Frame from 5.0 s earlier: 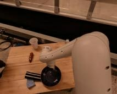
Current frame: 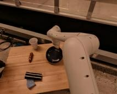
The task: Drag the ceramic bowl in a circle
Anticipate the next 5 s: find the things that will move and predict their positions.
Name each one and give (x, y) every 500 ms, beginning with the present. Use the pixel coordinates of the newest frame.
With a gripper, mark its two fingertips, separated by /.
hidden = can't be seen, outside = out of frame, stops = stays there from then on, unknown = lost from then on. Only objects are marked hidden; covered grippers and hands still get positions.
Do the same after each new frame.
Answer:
black ceramic bowl: (54, 55) (54, 58) (53, 61) (52, 64) (51, 67) (51, 69) (50, 68) (48, 61) (44, 57) (43, 57) (44, 58)
robot's right gripper: (57, 49)/(57, 48) (58, 51)/(58, 50) (59, 54)/(59, 54) (57, 56)/(57, 55) (54, 59)/(54, 58) (52, 62)/(52, 62) (51, 61)/(51, 60) (49, 53)/(49, 52) (44, 49)/(44, 48) (45, 51)/(46, 48) (44, 51)/(44, 49)

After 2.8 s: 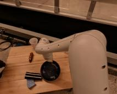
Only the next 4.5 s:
black ceramic bowl: (50, 71) (50, 64) (45, 58) (43, 57) (43, 58) (44, 59) (45, 60) (46, 60) stops
robot's right gripper: (50, 62)/(51, 61) (50, 56)/(50, 55) (45, 50)/(45, 49) (44, 51)/(45, 47) (45, 50)/(46, 50) (46, 54)/(47, 49) (46, 55)/(46, 50) (45, 55)/(46, 50) (45, 57)/(46, 52) (47, 58)/(48, 53)

